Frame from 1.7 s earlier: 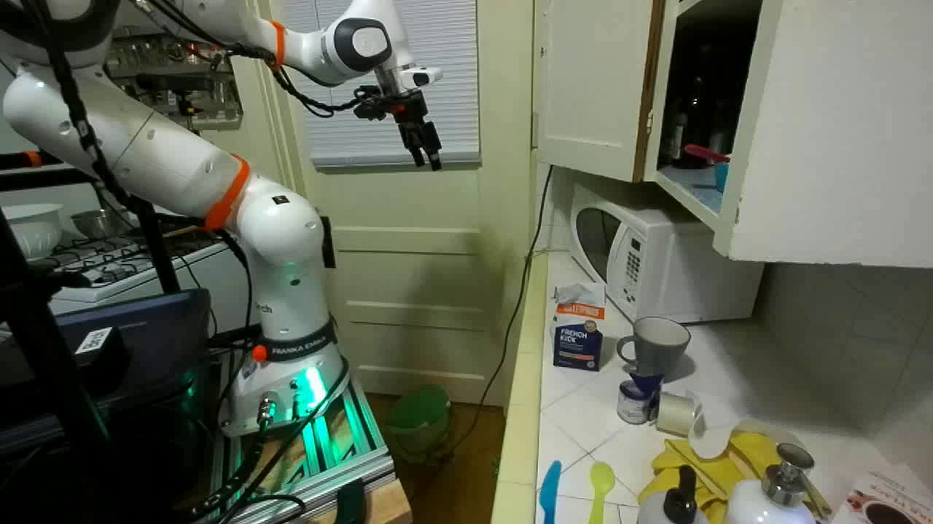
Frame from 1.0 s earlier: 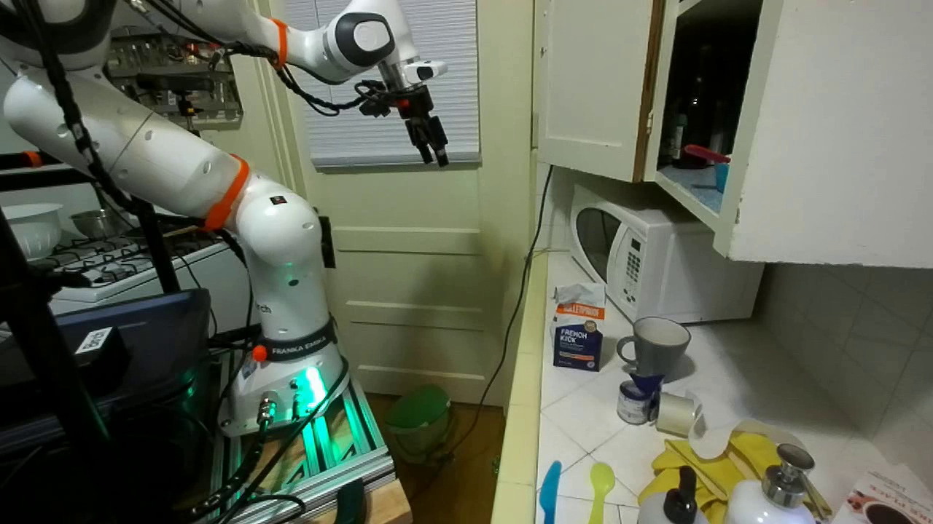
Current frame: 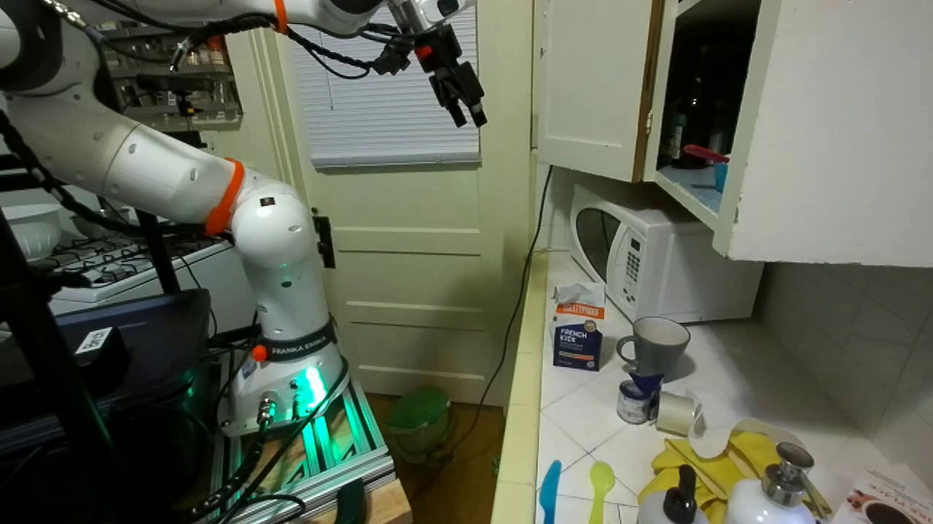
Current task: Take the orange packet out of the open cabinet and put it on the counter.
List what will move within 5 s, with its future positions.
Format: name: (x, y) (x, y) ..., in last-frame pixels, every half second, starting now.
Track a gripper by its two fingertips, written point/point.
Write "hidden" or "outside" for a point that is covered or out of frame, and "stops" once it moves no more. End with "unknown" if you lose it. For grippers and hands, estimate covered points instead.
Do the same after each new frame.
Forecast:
gripper: (486, 125)/(466, 126) (546, 66)/(516, 85) (602, 62)/(570, 81) (620, 59)/(586, 76) (673, 58)/(635, 76) (721, 68)/(680, 91) (712, 75)/(672, 89) (726, 83)/(684, 93) (716, 84)/(674, 91) (748, 73)/(702, 80) (735, 47)/(688, 58)

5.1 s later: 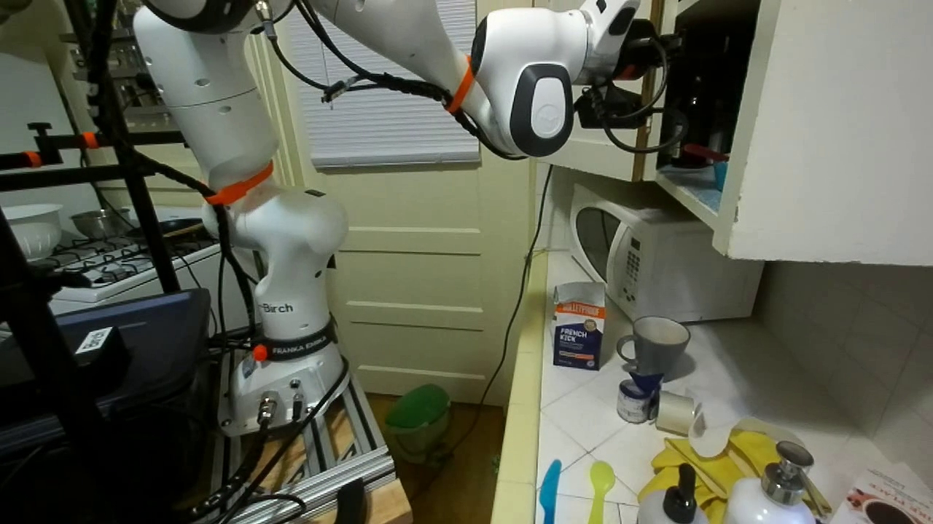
gripper: (736, 48)/(688, 59) (746, 62)/(698, 69) (763, 74)/(713, 79) (748, 48)/(698, 60) (761, 52)/(709, 58) (776, 65)/(725, 68) (787, 80)/(736, 82) (785, 76)/(753, 79) (774, 84)/(772, 84) (758, 86)/(757, 86) (723, 86)/(723, 87)

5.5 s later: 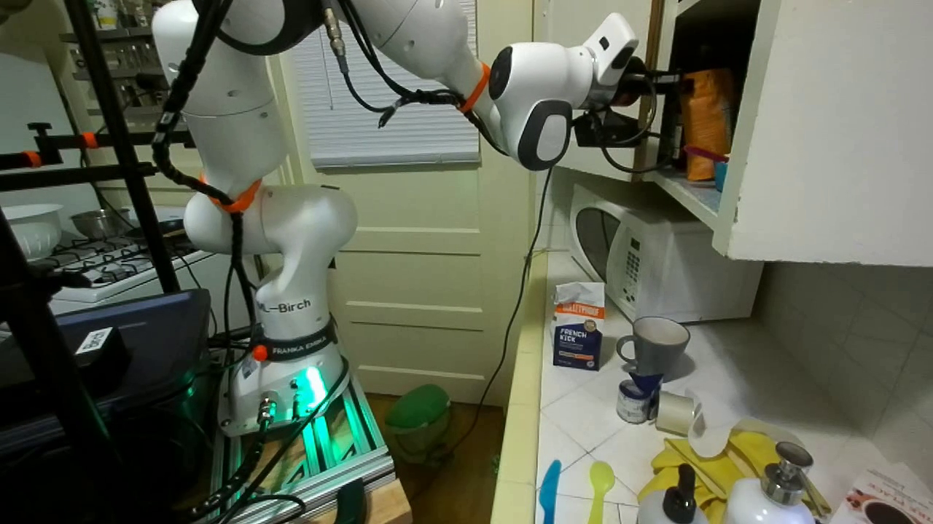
orange packet: (710, 125) (682, 131) (654, 136) (622, 147) (654, 159) (647, 188) (643, 213) (640, 245) (619, 288) (600, 307) (598, 315)
gripper: (690, 87)/(690, 87) (671, 68)/(671, 68) (644, 96)/(644, 96) (621, 106)/(620, 106) (648, 107)/(648, 107) (639, 150)/(639, 149) (641, 157)/(641, 157) (643, 201)/(643, 201) (612, 248)/(612, 248) (592, 266)/(592, 266) (598, 262)/(597, 262)

